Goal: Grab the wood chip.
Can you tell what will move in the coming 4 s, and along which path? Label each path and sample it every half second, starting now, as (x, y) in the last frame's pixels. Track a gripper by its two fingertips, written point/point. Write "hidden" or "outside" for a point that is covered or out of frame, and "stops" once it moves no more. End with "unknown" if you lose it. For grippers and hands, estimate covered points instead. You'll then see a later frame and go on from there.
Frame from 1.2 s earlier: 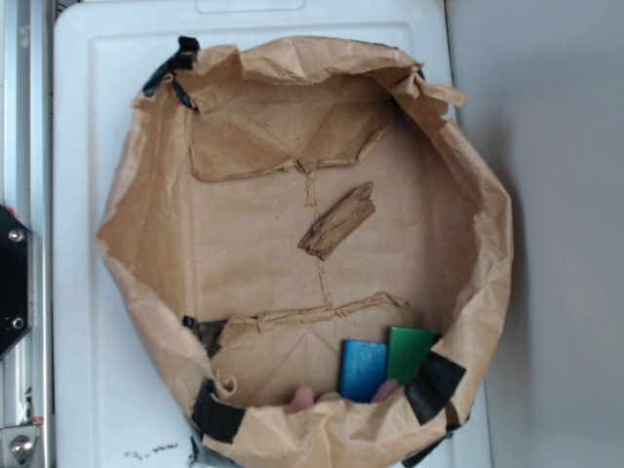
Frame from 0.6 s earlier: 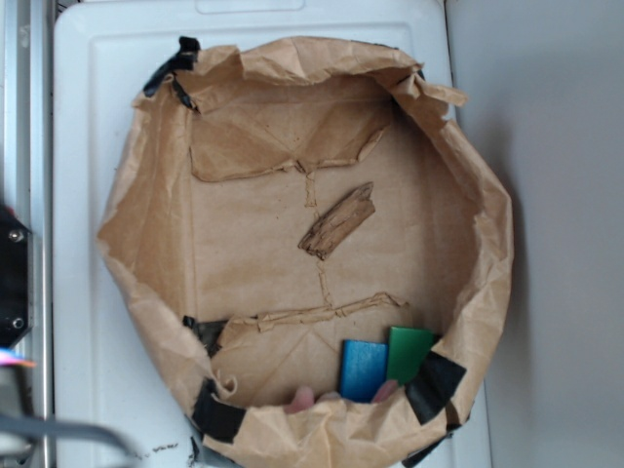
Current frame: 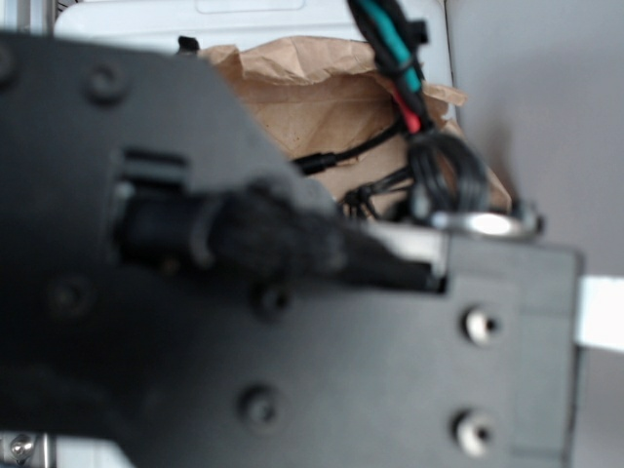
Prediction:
black robot gripper: (327, 258)/(336, 429) (328, 231)/(341, 373) (322, 193)/(342, 302) (321, 187)/(345, 288) (327, 190)/(351, 288) (313, 186)/(355, 273) (312, 190)/(353, 268) (321, 211)/(346, 256) (322, 222)/(336, 247)

